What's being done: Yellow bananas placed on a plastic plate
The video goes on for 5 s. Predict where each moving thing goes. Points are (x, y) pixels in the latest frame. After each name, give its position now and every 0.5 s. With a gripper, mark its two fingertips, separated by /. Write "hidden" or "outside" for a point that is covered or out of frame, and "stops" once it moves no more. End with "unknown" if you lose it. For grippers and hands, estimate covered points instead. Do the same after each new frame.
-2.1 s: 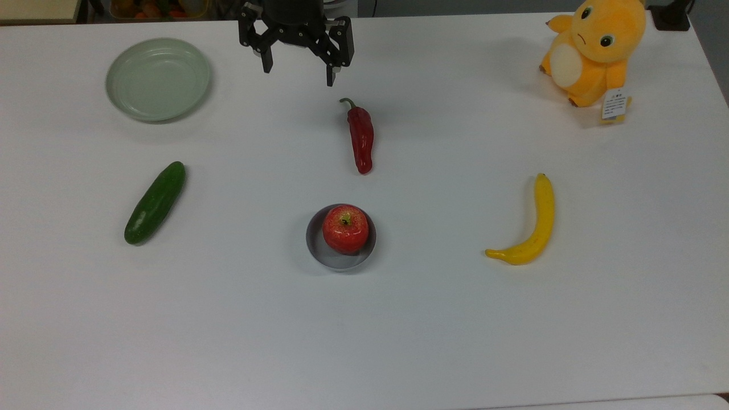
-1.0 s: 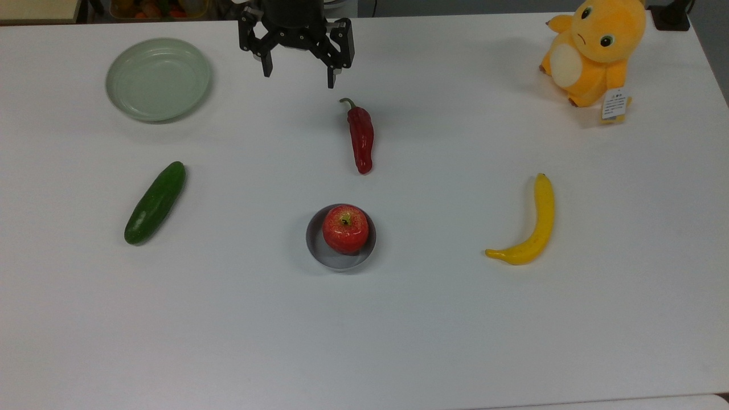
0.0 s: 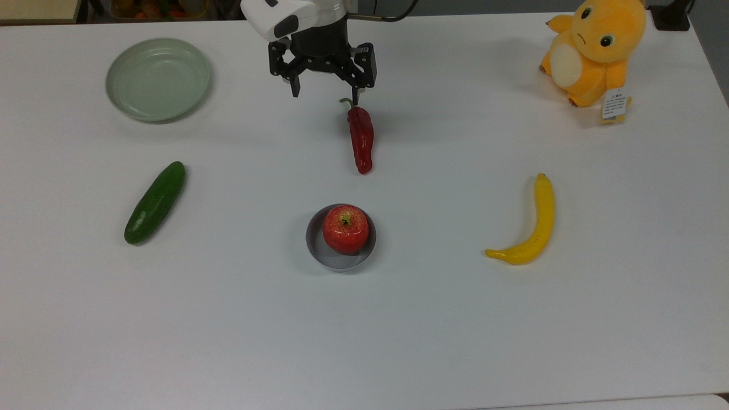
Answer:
yellow banana: (533, 231) (533, 231) (533, 231) (533, 231) (533, 231) (533, 231) (533, 231) (533, 231) (531, 231) (503, 232) (435, 219)
gripper: (298, 94)/(353, 101) (285, 103)/(339, 111) (261, 129)/(312, 142) (342, 157)/(388, 179) (442, 172)/(485, 198) (508, 193)/(554, 217) (532, 205)/(581, 223) (520, 212)/(567, 231) (536, 221)/(557, 228) (522, 236)/(537, 241) (454, 213)/(471, 219)

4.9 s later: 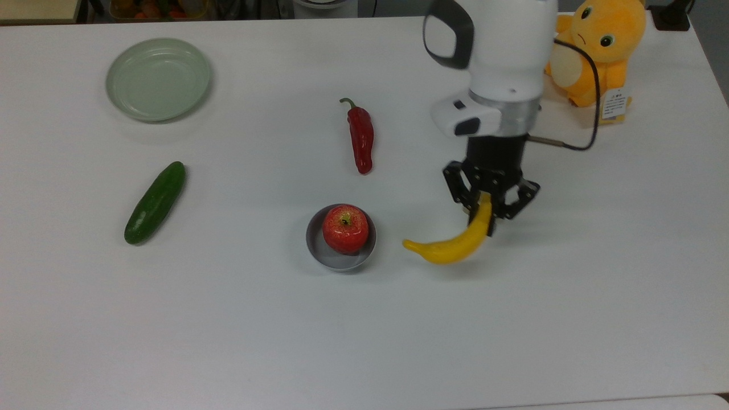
yellow banana: (461, 232) (368, 183) (281, 115) (188, 56) (146, 54) (164, 74) (184, 65) stops
gripper: (475, 229)/(491, 234) (383, 177)/(399, 183) (291, 94)/(307, 99) (191, 28)/(206, 30) (152, 25)/(167, 26) (140, 45)/(168, 46) (133, 46)/(181, 50) (173, 56)/(223, 71) (262, 50)/(318, 64) (315, 48)/(374, 58) (333, 68)/(392, 72)

